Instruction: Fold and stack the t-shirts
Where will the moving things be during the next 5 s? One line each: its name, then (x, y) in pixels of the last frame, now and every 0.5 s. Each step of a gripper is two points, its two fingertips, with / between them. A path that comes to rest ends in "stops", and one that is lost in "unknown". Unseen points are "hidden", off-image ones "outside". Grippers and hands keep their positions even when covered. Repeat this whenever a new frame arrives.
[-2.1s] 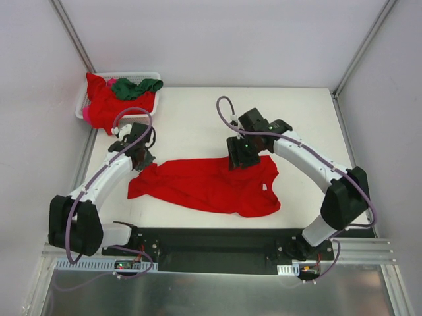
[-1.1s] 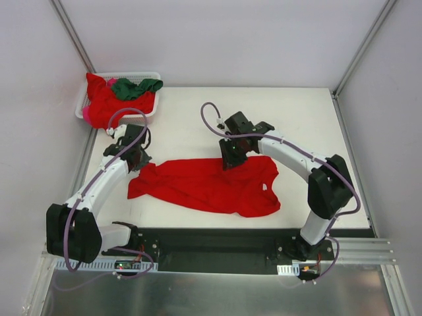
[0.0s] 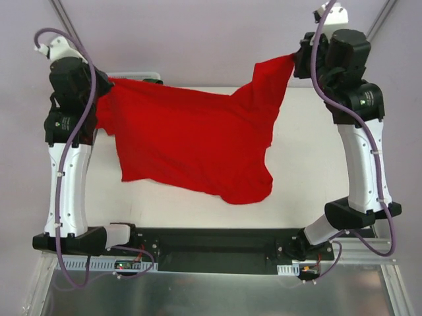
red t-shirt: (195, 134) (203, 99) (218, 92) (221, 105) (225, 112) (222, 133) (219, 157) (203, 132) (214, 91) (244, 94) (224, 155)
robot's left gripper: (102, 74)/(103, 73) (93, 53)/(94, 53) (89, 42)/(90, 41) (103, 45)/(104, 44) (66, 49)/(67, 49) (47, 64)/(48, 63) (26, 64)/(27, 63) (109, 60)/(109, 59) (117, 49)/(118, 49) (75, 50)/(76, 50) (78, 69)/(78, 68)
robot's right gripper: (296, 56)/(296, 56) (331, 25)/(331, 25) (353, 16)/(353, 16) (362, 28)/(362, 28) (407, 21)/(407, 21) outside outside (339, 35)/(339, 35) (324, 23)/(324, 23) outside (414, 34)/(414, 34)

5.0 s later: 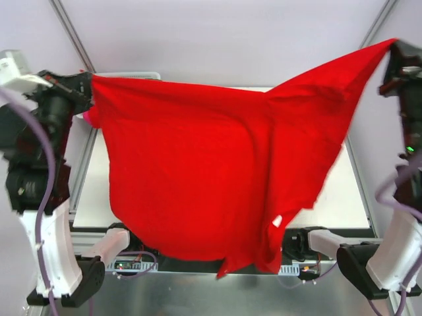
red t-shirt: (222, 161) (217, 169) (218, 176) (220, 169) (225, 158) (232, 159) (238, 160) (235, 157) (228, 131) (244, 107) (258, 149)
robot's left gripper: (87, 70)/(88, 70) (142, 115)/(143, 115) (156, 118)/(157, 118) (151, 117)/(152, 117) (143, 99)/(144, 98) (123, 78)/(124, 78) (84, 80)/(85, 80) (87, 70)/(88, 69) (138, 80)/(139, 79) (117, 51)/(118, 51) (73, 75)/(74, 75)
robot's right gripper: (394, 38)/(394, 38) (302, 87)/(302, 87) (279, 91)/(279, 91) (269, 89)/(269, 89) (309, 57)/(309, 57) (351, 49)/(351, 49) outside outside (341, 51)/(341, 51) (403, 43)/(403, 43) outside

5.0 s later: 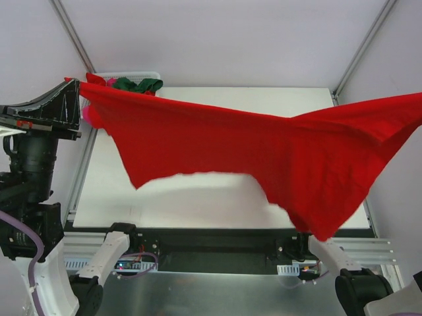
red t-shirt: (259, 149) (231, 160) (221, 162) (218, 163) (216, 162) (215, 162) (215, 163) (215, 163) (215, 163) (217, 162) (222, 159)
robot's left gripper: (73, 75)/(74, 75) (104, 60)/(105, 59) (147, 102)/(148, 102) (156, 95)/(157, 94) (157, 94)/(158, 94) (159, 90)/(160, 90) (154, 82)/(173, 75) (180, 112)/(199, 106) (167, 171)/(176, 164) (166, 175)/(175, 167) (169, 173)/(178, 165)
robot's right gripper: outside (413, 51)/(413, 51) (316, 87)/(316, 87) (294, 89)/(294, 89) (288, 80)/(288, 80) (279, 84)/(279, 84) (269, 75)/(289, 74) (269, 124)/(288, 132) (265, 145)/(273, 149) (275, 143)/(282, 145) (285, 130)/(293, 133)

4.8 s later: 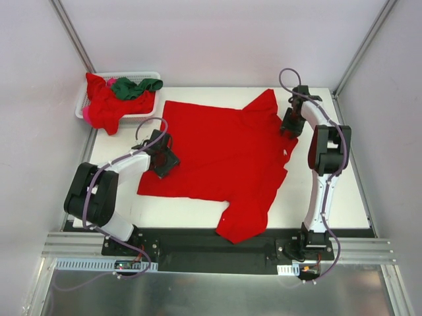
robot's left gripper: (168, 173)/(177, 165) (169, 168)/(179, 161) (177, 143)/(189, 138) (179, 146)/(190, 141) (177, 151)/(189, 146) (176, 152)/(188, 147) (174, 155)/(186, 150) (170, 160)/(181, 153) (163, 178)/(174, 170) (162, 179)/(173, 171) (159, 175)/(171, 166)
robot's right gripper: (283, 135)/(291, 138) (278, 107)/(292, 115) (262, 92)/(272, 103) (265, 95)/(274, 104) (261, 102)/(265, 105) (264, 93)/(264, 93) (223, 89)/(240, 91) (263, 80)/(284, 87) (264, 161)/(285, 169) (261, 165)/(281, 173) (272, 166)/(291, 174)

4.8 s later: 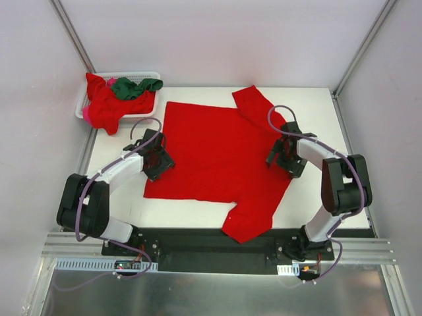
robot's left gripper: (161, 177)/(172, 168) (158, 177)/(170, 168) (152, 196)/(162, 185) (153, 207)/(159, 200) (153, 203)/(155, 200) (155, 200)/(156, 199) (155, 200)/(156, 199) (155, 198)/(156, 197) (156, 192)/(157, 191) stops
robot's right gripper: (270, 167)/(290, 177) (280, 158)/(299, 166) (280, 154)/(301, 166) (279, 197)/(299, 211) (276, 207)/(295, 220) (270, 219)/(287, 226) (274, 222)/(285, 226) (277, 216)/(277, 216) (275, 200)/(276, 200) (270, 190)/(291, 197) (283, 209)/(297, 220)

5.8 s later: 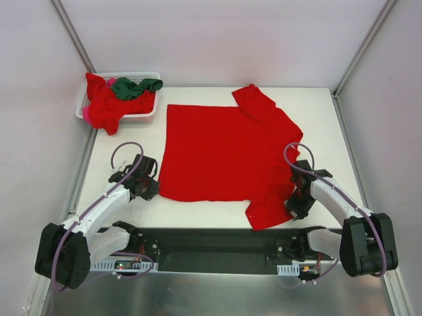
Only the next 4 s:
red t-shirt: (233, 156) (233, 156) (232, 153) (232, 152) (232, 151) (232, 149) (232, 145) (232, 141) (232, 141)
robot's left gripper: (156, 192)/(157, 191) (156, 190)/(157, 190) (151, 189)/(151, 189) (149, 189)/(149, 188) (148, 188)/(148, 188) (147, 190)/(147, 189) (146, 184)/(146, 183) (144, 175)/(145, 174) (144, 173)/(145, 172)
robot's right gripper: (289, 215)/(295, 218) (290, 215)/(290, 215) (302, 191)/(302, 191) (310, 189)/(310, 189) (311, 186)/(311, 186) (312, 178)/(312, 178) (312, 164)/(312, 164) (313, 156)/(313, 156) (312, 155)/(313, 155)

